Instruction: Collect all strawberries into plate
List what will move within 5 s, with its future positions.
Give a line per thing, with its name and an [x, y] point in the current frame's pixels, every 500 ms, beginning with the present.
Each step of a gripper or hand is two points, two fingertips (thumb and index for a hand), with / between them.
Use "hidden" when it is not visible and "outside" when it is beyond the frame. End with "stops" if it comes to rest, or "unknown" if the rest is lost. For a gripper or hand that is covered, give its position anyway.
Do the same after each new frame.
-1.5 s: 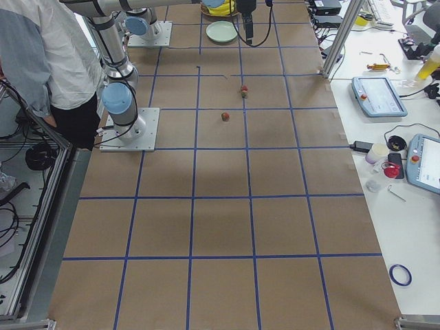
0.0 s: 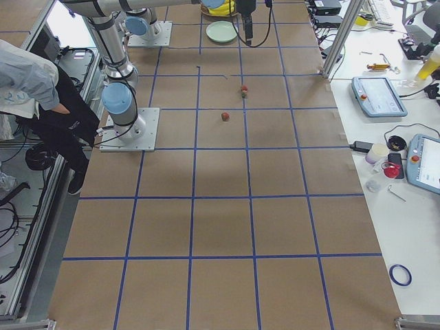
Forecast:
red strawberry: [225, 116] [225, 116] [225, 116] [225, 116] [225, 116] [226, 114] [228, 106] [231, 99] [227, 87] [223, 75] [220, 67]
person's hand: [65, 109]/[69, 113] [61, 114]/[66, 119] [58, 120]/[62, 124] [61, 123]/[64, 128] [70, 125]/[73, 131] [74, 120]/[76, 126] [67, 102]/[69, 108] [61, 83]/[61, 90] [61, 82]/[61, 88] [62, 83]/[63, 89] [59, 92]/[60, 98]
robot's right gripper: [247, 32]/[249, 45] [244, 59]/[245, 73] [232, 94]/[233, 107] [224, 105]/[225, 118] [223, 108]/[225, 120] [223, 110]/[225, 121] [224, 114]/[225, 119] [230, 98]/[230, 102] [222, 72]/[222, 76] [218, 66]/[218, 70] [226, 64]/[224, 75]

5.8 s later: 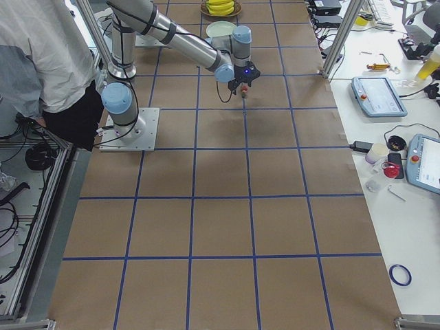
dark red-green strawberry: [244, 94] [244, 94] [244, 94] [240, 86] [234, 70] [226, 61] [224, 62] [223, 63] [223, 63] hidden hidden
person's hand: [44, 122]/[46, 127] [46, 123]/[48, 129] [48, 124]/[49, 130] [51, 117]/[53, 122] [57, 101]/[57, 107] [61, 82]/[61, 89] [59, 72]/[59, 78] [58, 65]/[57, 72] stops
robot's right gripper: [248, 86]/[235, 94] [253, 92]/[238, 96] [252, 92]/[237, 96] [249, 93]/[243, 95] [246, 74]/[241, 77] [224, 58]/[222, 62] [220, 56]/[219, 60] [227, 51]/[225, 61] [248, 68]/[238, 77] [257, 79]/[243, 86] [249, 86]/[236, 93]

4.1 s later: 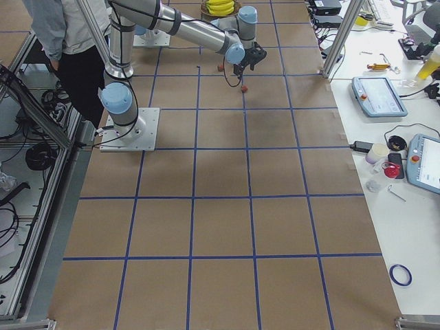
red strawberry: [244, 89] [244, 88] [245, 87] [245, 87] [236, 66] stops
person's hand: [58, 64]/[56, 70] [58, 64]/[56, 70] [58, 64]/[56, 70] [58, 64]/[56, 70] [58, 64]/[56, 70] [57, 76]/[56, 82] [56, 90]/[56, 96] [56, 104]/[56, 110] [58, 118]/[59, 123] [60, 110]/[60, 116] [60, 96]/[61, 102]
robot's right gripper: [252, 72]/[240, 80] [255, 81]/[242, 88] [249, 87]/[236, 93] [247, 87]/[242, 90] [238, 62]/[234, 65] [218, 54]/[216, 58] [220, 54]/[216, 60] [227, 52]/[223, 63] [232, 59]/[231, 70] [233, 41]/[235, 53] [232, 32]/[234, 43]

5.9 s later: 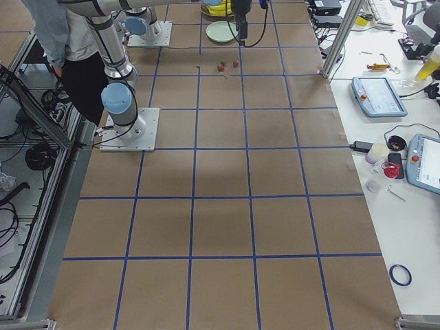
red strawberry: [220, 67] [220, 67] [220, 67] [220, 67] [220, 67] [220, 67] [221, 67] [220, 59] [220, 48] [219, 38] [216, 34]
person's hand: [61, 70]/[60, 76] [59, 70]/[59, 77] [61, 80]/[61, 86] [63, 87]/[64, 93] [66, 93]/[67, 99] [68, 100]/[70, 105] [67, 101]/[69, 107] [66, 102]/[68, 108] [66, 103]/[67, 109] [65, 104]/[66, 110] [63, 98]/[64, 104]
robot's left gripper: outside outside/[231, 4] [226, 29]/[225, 38] [222, 49]/[224, 57] [218, 60]/[223, 68] [218, 65]/[222, 71] [220, 67]/[222, 70] [226, 53]/[228, 56] [228, 34]/[229, 38] [221, 31]/[221, 34] [220, 30]/[221, 38]

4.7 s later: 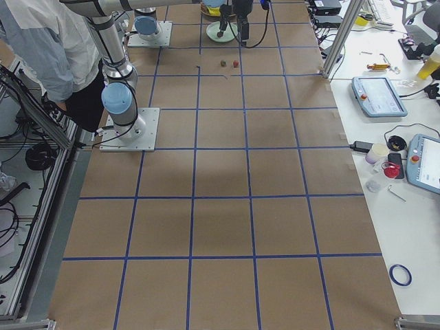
dark red-green strawberry: [223, 63] [223, 63] [223, 63] [223, 63] [224, 60] [227, 44] [228, 39] [228, 34] hidden hidden hidden
person's hand: [65, 105]/[66, 111] [62, 95]/[62, 101] [61, 82]/[61, 88] [61, 68]/[61, 74] [61, 58]/[60, 65] [60, 76]/[60, 82] [56, 95]/[57, 100] [53, 109]/[54, 114] [56, 94]/[57, 100] [60, 80]/[60, 86] [62, 69]/[62, 75]
robot's left gripper: [220, 32]/[220, 35] [220, 34]/[222, 42] [220, 53]/[221, 60] [223, 61]/[224, 67] [224, 62]/[224, 65] [225, 43]/[226, 47] [224, 29]/[224, 33] [226, 28]/[227, 38] [231, 47]/[235, 55] [234, 60]/[236, 68] [236, 63]/[237, 67]

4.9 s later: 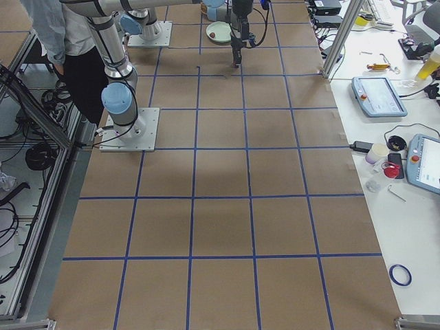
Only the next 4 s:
red strawberry: [235, 64] [231, 52] [228, 40] [225, 38] [223, 37] stops
person's hand: [63, 68]/[63, 74] [61, 76]/[62, 82] [60, 84]/[61, 91] [56, 93]/[57, 99] [51, 103]/[52, 108] [48, 110]/[49, 115] [47, 113]/[49, 118] [54, 85]/[58, 90] [62, 58]/[66, 63]
robot's left gripper: [235, 63]/[236, 68] [236, 55]/[237, 59] [226, 36]/[225, 40] [223, 31]/[222, 37] [234, 19]/[234, 30] outside/[240, 8] outside stops

